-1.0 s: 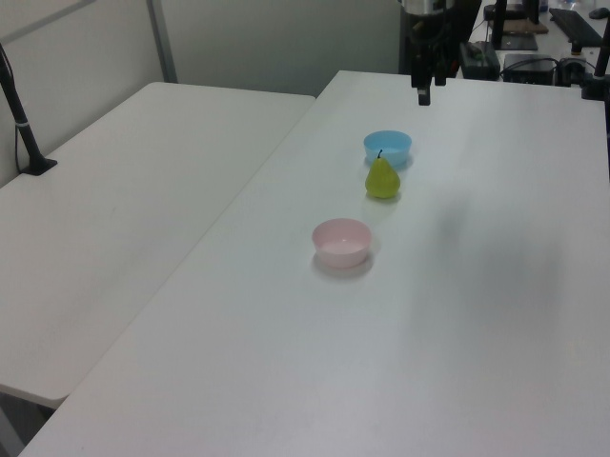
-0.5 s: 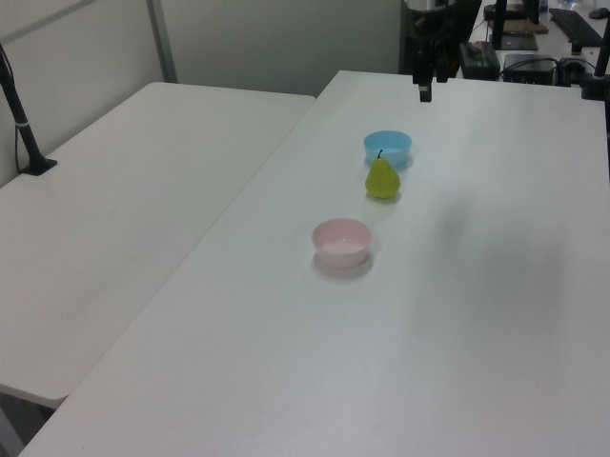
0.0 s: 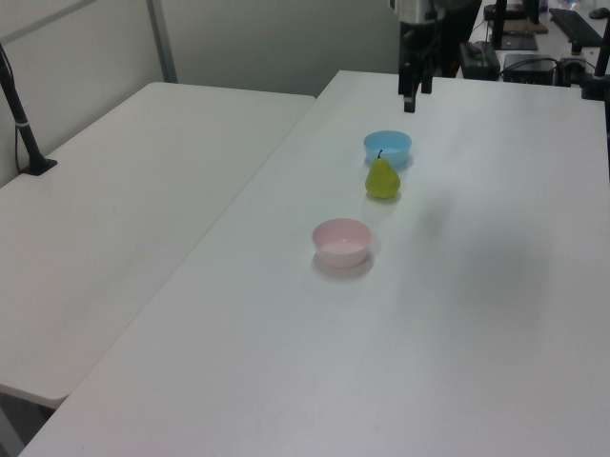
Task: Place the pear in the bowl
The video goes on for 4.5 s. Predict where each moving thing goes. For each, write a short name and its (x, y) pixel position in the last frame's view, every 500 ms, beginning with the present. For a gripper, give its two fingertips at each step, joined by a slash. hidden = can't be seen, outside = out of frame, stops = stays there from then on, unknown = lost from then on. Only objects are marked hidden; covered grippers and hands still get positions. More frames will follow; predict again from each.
green pear: (382, 179) (382, 179) (382, 178) (382, 175) (371, 155) (356, 151) (342, 194) (336, 223) (335, 236) (335, 236)
gripper: (426, 95)/(411, 112) (400, 139)/(385, 158) (391, 165)/(378, 186) (391, 171)/(383, 186) (382, 150)/(372, 164) (365, 146)/(353, 159) (350, 188)/(338, 203) (346, 218)/(335, 235) (347, 205)/(330, 230) (379, 142)/(361, 164)

